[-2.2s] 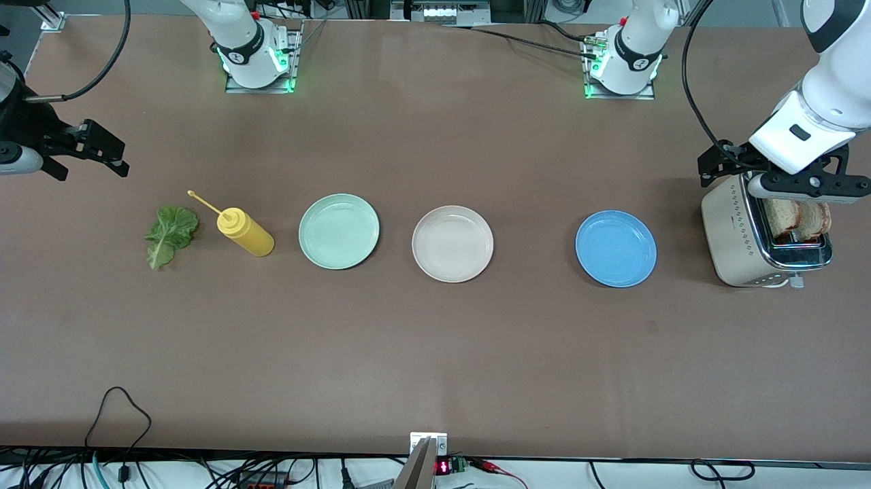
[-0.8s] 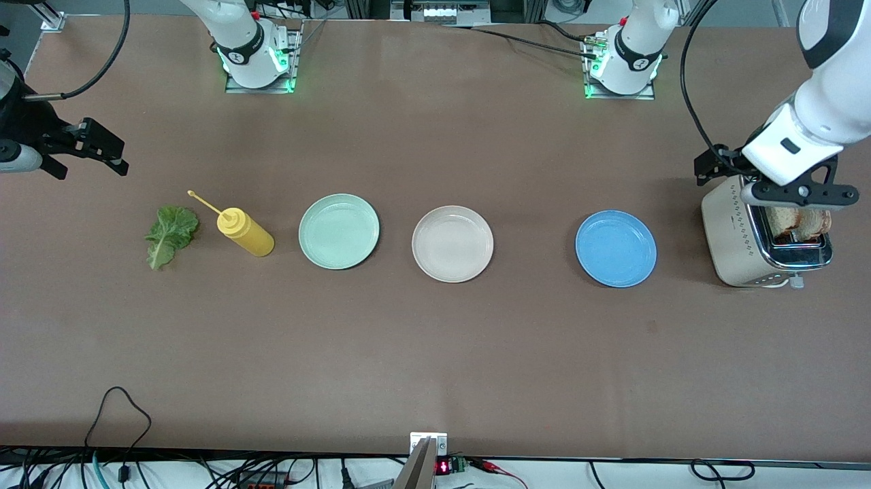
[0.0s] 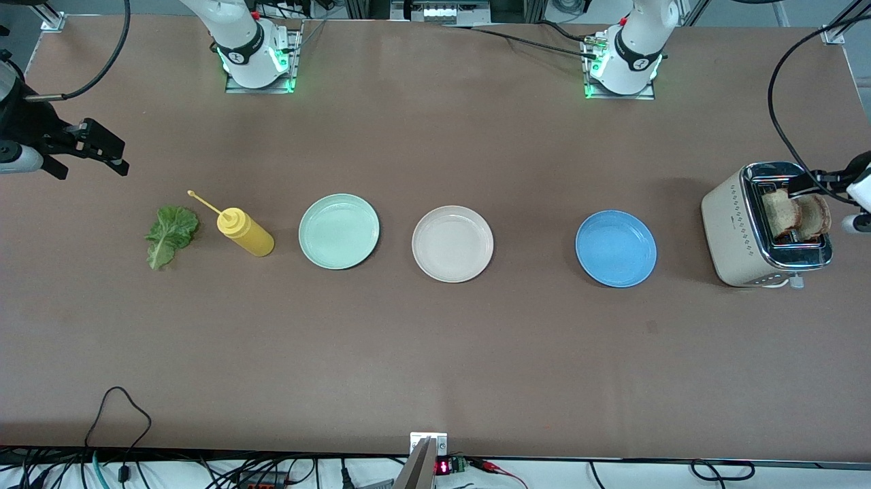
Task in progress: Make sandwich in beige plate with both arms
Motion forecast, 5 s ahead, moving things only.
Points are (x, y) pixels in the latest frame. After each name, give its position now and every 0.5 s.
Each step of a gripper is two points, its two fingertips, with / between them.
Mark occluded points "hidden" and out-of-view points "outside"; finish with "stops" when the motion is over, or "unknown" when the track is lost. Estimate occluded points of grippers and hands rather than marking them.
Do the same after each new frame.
bread slice: (781, 215) (781, 215) (781, 215) (781, 212) (782, 197) (760, 183) (636, 178) (545, 199) (510, 214) (475, 230) (452, 238)
robot's left gripper: (791, 193)/(846, 194) (777, 208)/(826, 208) (768, 207)/(798, 208) (779, 207)/(784, 208) (804, 194)/(807, 194) (781, 167)/(784, 167) (648, 170)/(650, 171) (562, 197)/(564, 198) (504, 227)/(505, 229) (481, 236)/(482, 237) (470, 232)/(471, 233)
robot's right gripper: (67, 175)/(124, 172) (68, 175)/(124, 172) (77, 172)/(132, 167) (91, 169)/(142, 157) (91, 165)/(129, 142) (102, 180)/(128, 147) (126, 210)/(144, 170) (172, 236)/(185, 197) (200, 242)/(211, 206) (230, 245)/(239, 210) (243, 253)/(252, 218)

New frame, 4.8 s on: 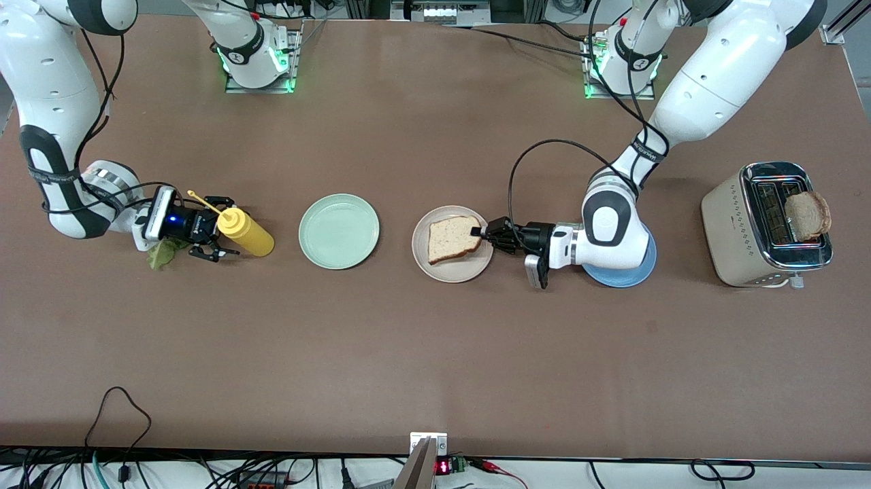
yellow mustard bottle: (245, 232) (245, 232) (245, 232) (240, 238) (249, 247) (272, 255) (295, 263) (327, 258) (365, 246) (393, 237) (401, 237)
robot's left gripper: (471, 232)/(472, 234) (466, 230)/(467, 232) (469, 228)/(474, 239) (492, 221)/(506, 241) (529, 214)/(551, 237) (592, 211)/(625, 233) (667, 201)/(713, 223) (702, 188)/(756, 203) (707, 194)/(759, 201) (702, 188)/(756, 197) (703, 187)/(756, 195)
robot's right gripper: (238, 251)/(248, 216) (248, 254)/(257, 218) (253, 252)/(261, 220) (256, 250)/(260, 232) (246, 262)/(250, 245) (275, 279)/(279, 261) (302, 286)/(307, 270) (333, 276)/(338, 261) (368, 265)/(371, 251) (389, 257)/(390, 245) (398, 256)/(398, 245)

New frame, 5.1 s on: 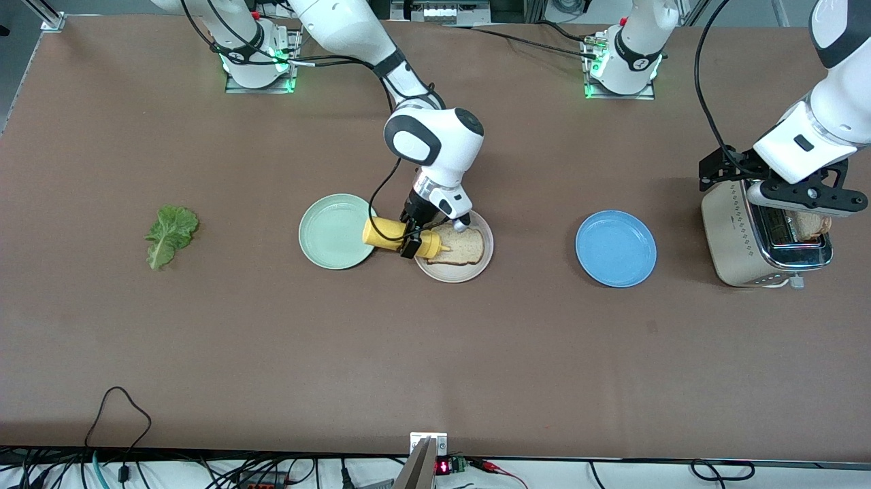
yellow mustard bottle: (403, 238) (385, 247) (322, 252) (290, 230) (252, 215) (240, 210) (254, 218) stops
robot's right gripper: (398, 258)/(397, 247) (381, 267)/(385, 254) (324, 271)/(331, 254) (293, 248)/(299, 230) (260, 238)/(264, 220) (256, 222)/(259, 206) (271, 226)/(274, 212) (269, 236)/(273, 215) (239, 242)/(248, 208) (190, 231)/(198, 196) (141, 241)/(156, 207)

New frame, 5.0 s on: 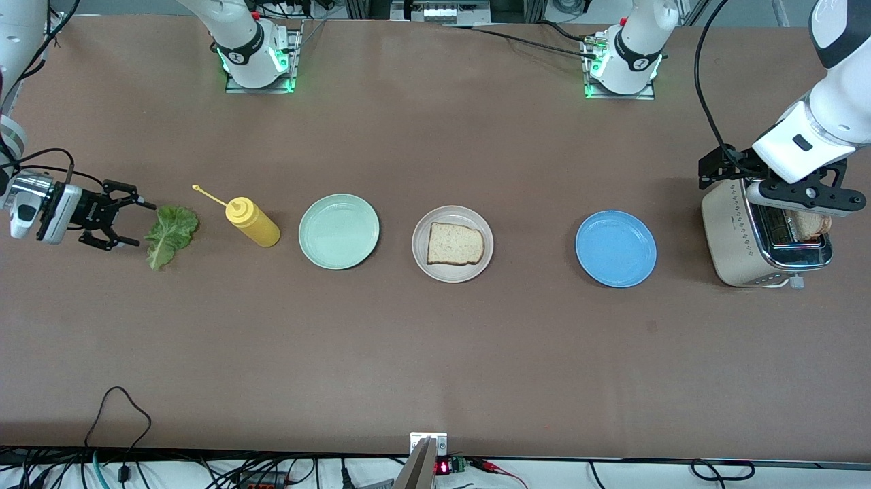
green lettuce leaf: (170, 235) (170, 235) (170, 235) (170, 235) (169, 236) (166, 237) (138, 231) (157, 228) (235, 221) hidden hidden
robot's right gripper: (139, 242)/(155, 208) (123, 250)/(151, 228) (120, 252)/(157, 241) (130, 255)/(167, 249) (143, 256)/(165, 252) (149, 262)/(152, 261) (134, 254)/(136, 252) (160, 249)/(161, 247) (267, 234)/(268, 232) (365, 233)/(365, 230) (426, 239)/(426, 237)

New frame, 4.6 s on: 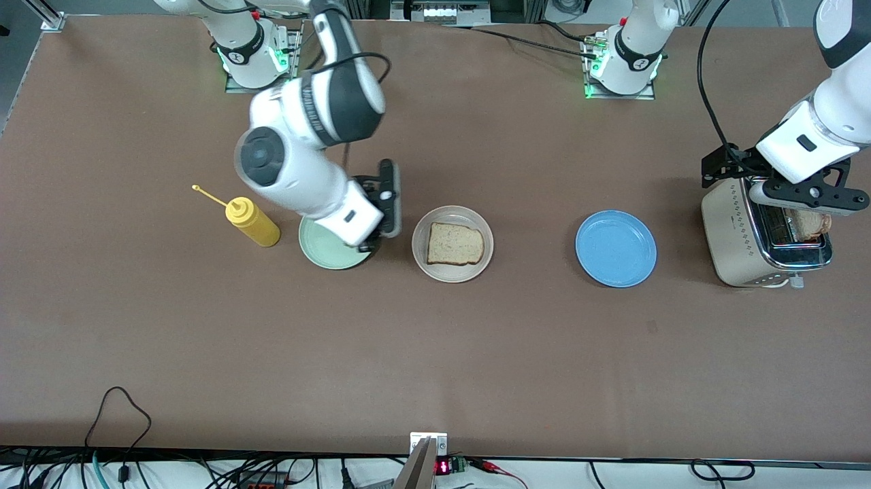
green lettuce leaf: hidden hidden (432, 243) (446, 244) (453, 250) stops
robot's left gripper: (705, 183)/(759, 191) (705, 183)/(759, 191) (705, 183)/(759, 191) (705, 183)/(759, 191) (705, 183)/(759, 191) (705, 183)/(759, 190) (699, 172)/(750, 178) (777, 182)/(828, 183) (823, 210)/(870, 212) (806, 212)/(830, 214) (812, 208)/(818, 209)
robot's right gripper: (382, 232)/(382, 229) (432, 243)/(432, 241) (452, 251)/(452, 250) (466, 251)/(467, 248) (455, 258)/(461, 237) (397, 261)/(420, 223) (304, 247)/(350, 227) (249, 246)/(302, 239) (241, 251)/(293, 245) (285, 262)/(334, 251) (255, 258)/(306, 245)

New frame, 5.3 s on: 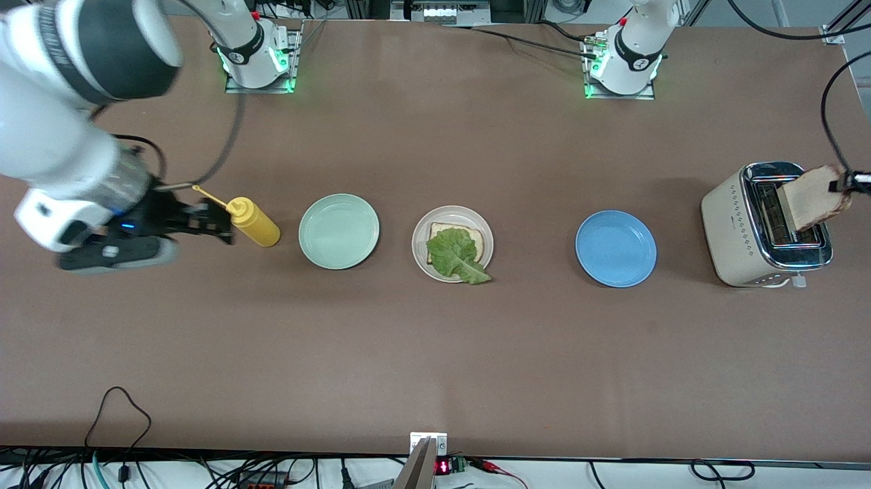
bread slice: (814, 197) (765, 182) (605, 185) (492, 226) (463, 240) (455, 244) stops
robot's left gripper: (831, 186)/(837, 187) (787, 170)/(793, 173) (611, 177)/(615, 180) (510, 223)/(513, 225) (478, 237)/(479, 239) (474, 239)/(476, 243) (487, 240)/(495, 261) (528, 223)/(539, 250) (580, 211)/(596, 241) (638, 199)/(665, 231) (684, 180)/(722, 212)
robot's right gripper: (175, 248)/(228, 241) (86, 199)/(141, 199) (69, 166)/(126, 168) (74, 167)/(130, 167) (78, 166)/(135, 166) stops

